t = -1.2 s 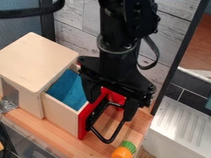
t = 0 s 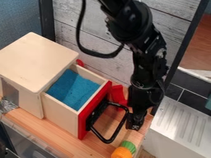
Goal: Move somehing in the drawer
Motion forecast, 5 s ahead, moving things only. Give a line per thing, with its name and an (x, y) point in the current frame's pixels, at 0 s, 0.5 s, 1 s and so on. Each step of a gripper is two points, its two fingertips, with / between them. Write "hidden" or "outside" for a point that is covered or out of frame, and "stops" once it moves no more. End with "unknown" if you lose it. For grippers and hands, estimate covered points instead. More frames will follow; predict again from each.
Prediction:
orange toy carrot with green top: (123, 152) (123, 152) (123, 152) (123, 152) (123, 152) (123, 152) (123, 152) hidden hidden hidden (85, 82)
black robot gripper: (130, 106)/(129, 128) (142, 126)/(136, 145) (143, 139)/(134, 157) (135, 136)/(127, 157) (129, 136)/(121, 156) (125, 141)/(118, 157) (121, 145)/(114, 157) (119, 148)/(113, 157) (109, 131)/(104, 142) (97, 108)/(93, 121) (84, 86)/(82, 101)

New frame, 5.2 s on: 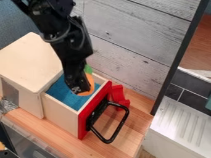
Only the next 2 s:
orange toy carrot with green top: (85, 82) (80, 84) (77, 89) (74, 94) (71, 98)
black robot gripper: (79, 77)/(77, 93) (74, 77)/(77, 92) (72, 82)/(75, 98) (70, 79)/(75, 97) (67, 75)/(75, 96)

